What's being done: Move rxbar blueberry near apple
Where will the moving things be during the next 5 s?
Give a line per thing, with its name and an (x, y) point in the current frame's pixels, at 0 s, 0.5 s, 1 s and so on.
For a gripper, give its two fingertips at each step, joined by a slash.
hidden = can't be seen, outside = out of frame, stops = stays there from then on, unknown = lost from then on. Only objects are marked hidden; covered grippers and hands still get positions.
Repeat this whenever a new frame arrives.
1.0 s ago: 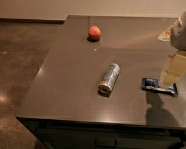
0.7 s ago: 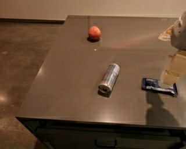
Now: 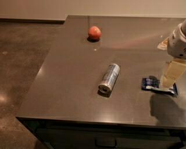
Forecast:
dark blue RXBAR snack bar: (160, 86) (160, 86) (160, 86) (160, 86) (160, 86) (160, 87) (160, 88) (161, 84) (158, 79) (152, 70) (145, 61)
robot gripper: (163, 88)/(158, 47) (166, 94)/(160, 54) (166, 97)/(161, 58) (164, 100)/(160, 61) (163, 101)/(159, 64) (161, 98)/(158, 72) (161, 94)/(159, 80) (161, 89)/(159, 76) (159, 83)/(157, 71) (152, 74)/(151, 63) (145, 64)/(146, 54)

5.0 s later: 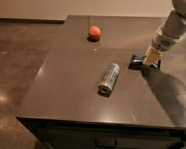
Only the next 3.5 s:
dark blue RXBAR snack bar: (145, 61) (140, 54) (133, 49) (124, 45) (117, 42) (114, 41) (112, 41) (110, 45)
robot gripper: (145, 64)/(146, 54) (139, 57)/(141, 49) (132, 52)/(134, 44) (123, 48)/(125, 41) (116, 45)/(118, 38) (112, 43)/(115, 36) (111, 43)/(113, 36) (110, 45)/(113, 35)

